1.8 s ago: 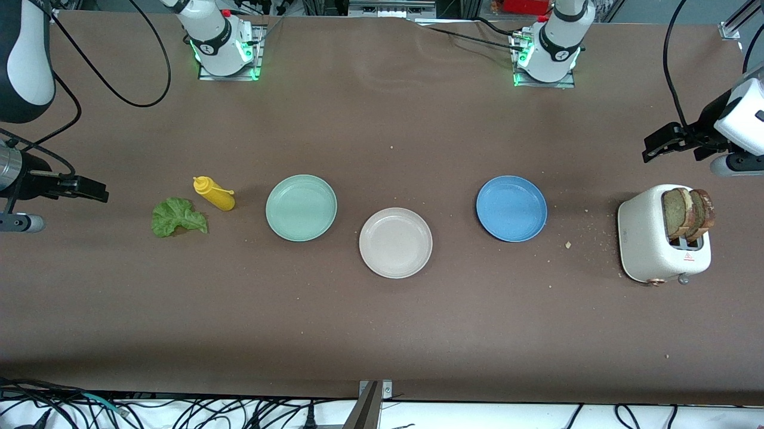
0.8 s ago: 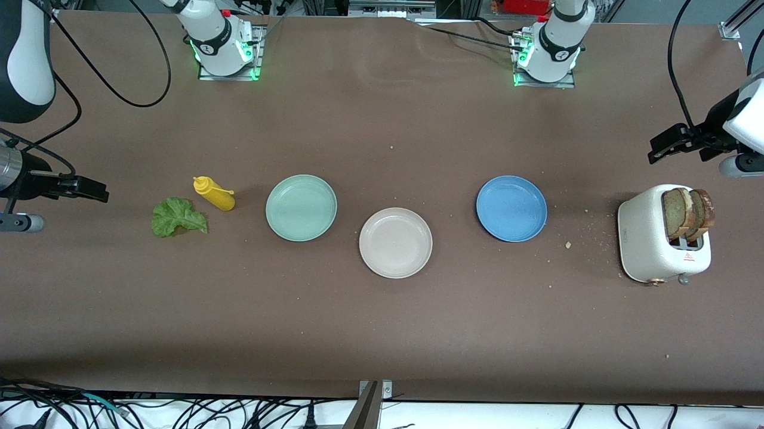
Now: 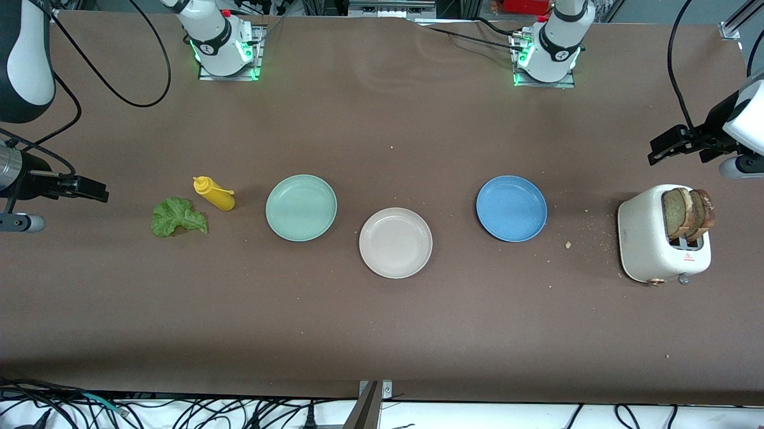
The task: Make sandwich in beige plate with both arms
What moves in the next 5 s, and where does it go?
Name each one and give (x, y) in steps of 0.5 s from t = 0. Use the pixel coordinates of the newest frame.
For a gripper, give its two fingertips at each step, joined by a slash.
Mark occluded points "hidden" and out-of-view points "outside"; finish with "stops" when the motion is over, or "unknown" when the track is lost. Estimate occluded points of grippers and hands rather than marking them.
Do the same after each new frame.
slice of bread: (678, 213) (678, 213) (678, 213) (678, 213) (678, 213) (678, 213) (679, 213) (684, 210) (701, 203) (652, 196) (548, 198)
robot's left gripper: (651, 160)/(699, 158) (662, 163)/(711, 160) (689, 171)/(738, 169) (690, 194)/(736, 191) (679, 214)/(722, 212) (660, 217)/(698, 216) (662, 211)/(689, 211) (692, 199)/(696, 199) (717, 188)/(721, 188) (667, 182)/(670, 182) (555, 186)/(556, 187)

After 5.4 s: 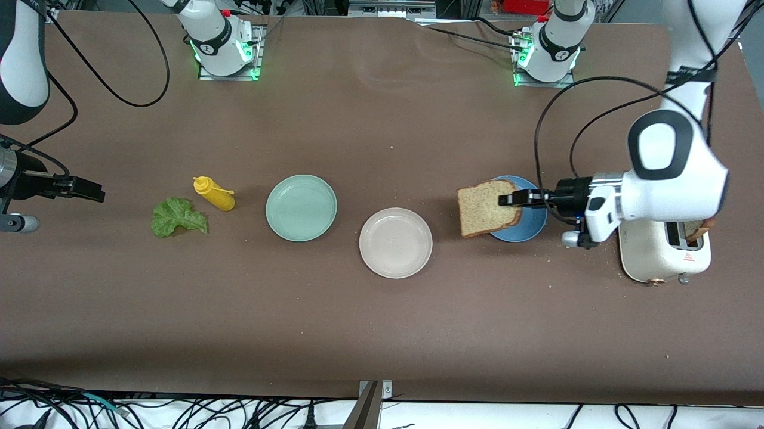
slice of bread: (488, 209) (435, 232) (419, 241) (414, 245) (411, 249) (421, 253) (421, 253) stops
robot's left gripper: (498, 199)/(500, 200) (443, 224)/(445, 224) (414, 235)/(415, 235) (409, 231)/(411, 233) (409, 236)/(423, 243) (431, 255)/(452, 260) (429, 251)/(451, 255) (421, 245)/(443, 246) (456, 263)/(477, 262) (503, 259)/(525, 257) (561, 265)/(589, 270)
robot's right gripper: (56, 194)/(100, 197) (57, 194)/(101, 197) (55, 194)/(99, 197) (54, 193)/(98, 197) (54, 193)/(98, 197) (54, 194)/(98, 197) (54, 194)/(98, 197) (53, 193)/(97, 197) (50, 193)/(94, 196) (65, 200)/(106, 196) (119, 208)/(145, 185)

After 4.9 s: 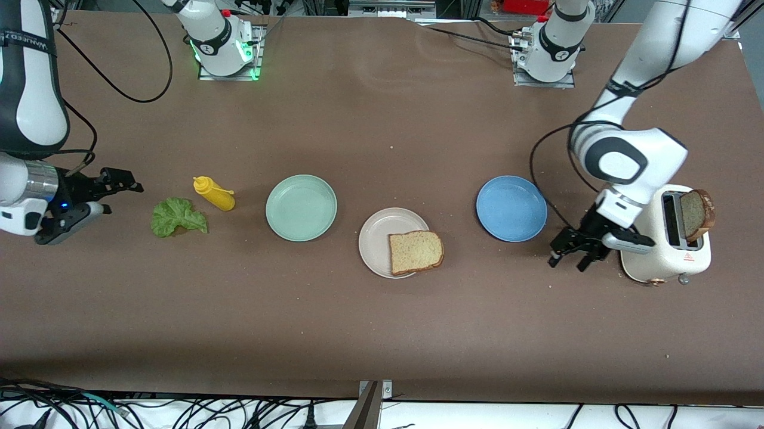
yellow mustard bottle: (215, 193) (215, 193) (215, 193) (215, 193) (215, 193) (215, 195) (225, 209) (247, 226) (278, 227) (305, 218) (322, 216)
robot's left gripper: (552, 265)/(579, 269) (609, 257)/(635, 266) (611, 230)/(642, 237) (654, 182)/(698, 189) (667, 170)/(717, 171) (663, 173)/(711, 171) (666, 172)/(714, 169) (670, 172)/(718, 168) (672, 172)/(720, 168) (683, 171)/(732, 167) (684, 171)/(732, 167)
robot's right gripper: (112, 208)/(141, 188) (154, 202)/(163, 171) (182, 207)/(189, 176) (204, 207)/(210, 179) (212, 209)/(219, 181) (220, 207)/(224, 191) (227, 218)/(230, 208) (244, 233)/(246, 228) (267, 235)/(270, 230) (287, 221)/(290, 217) (313, 217)/(316, 213)

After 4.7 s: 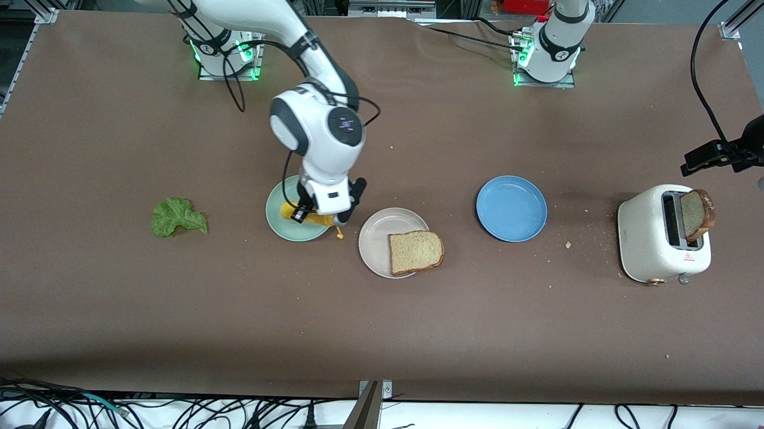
yellow mustard bottle: (310, 214) (329, 218) (340, 225) (348, 232) (347, 234) (328, 238) (274, 255) (210, 269) (193, 259) (203, 236) (214, 211)
robot's right gripper: (299, 217)/(301, 212) (315, 221)/(317, 217) (334, 223)/(335, 220) (334, 235)/(334, 233) (334, 236)/(335, 234) (316, 240)/(318, 237) (253, 255)/(257, 250) (191, 264)/(196, 259) (194, 258)/(198, 253) (210, 219)/(212, 214) (228, 198)/(229, 194)

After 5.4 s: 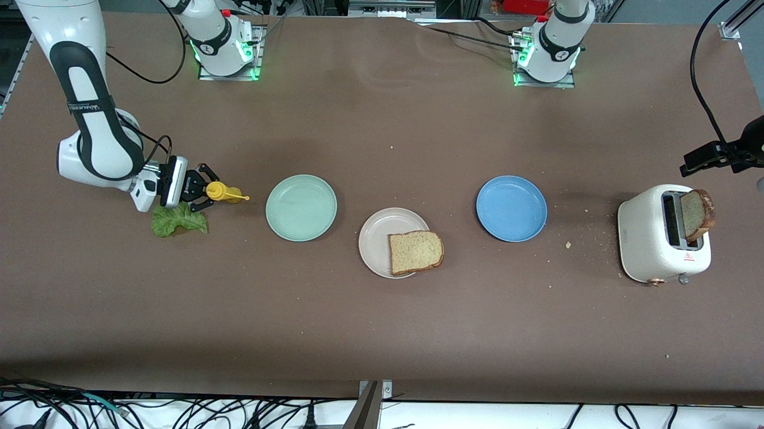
green lettuce leaf: (178, 217) (178, 217) (178, 217) (178, 217) (178, 217) (178, 217) (178, 217) (178, 217) (178, 218) (159, 215) (196, 209)
robot's right gripper: (230, 196)/(231, 192) (223, 205)/(229, 183) (195, 211)/(205, 182) (151, 224)/(169, 197) (151, 226)/(173, 202) (141, 221)/(172, 210) (145, 216)/(177, 214) (156, 220)/(183, 219) (171, 222)/(177, 222) (158, 220)/(161, 220) (120, 201)/(124, 201)

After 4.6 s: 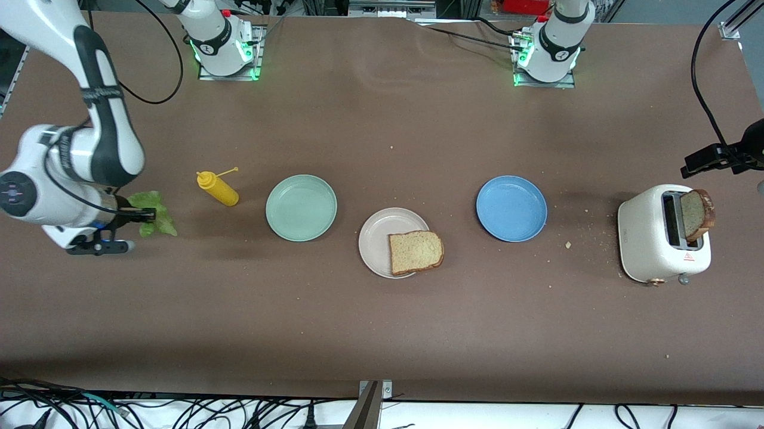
green lettuce leaf: (152, 213) (211, 208) (271, 202) (328, 198) (361, 219) (394, 240) (407, 255) (408, 265) stops
robot's right gripper: (146, 218)/(150, 218) (129, 198)/(133, 198) (222, 198)/(226, 199) (327, 199)/(330, 200) (389, 216)/(391, 217) (399, 243)/(401, 244) (398, 245)/(405, 253) (388, 234)/(407, 255) (346, 232)/(370, 255) (235, 214)/(271, 230) (113, 210)/(157, 216)

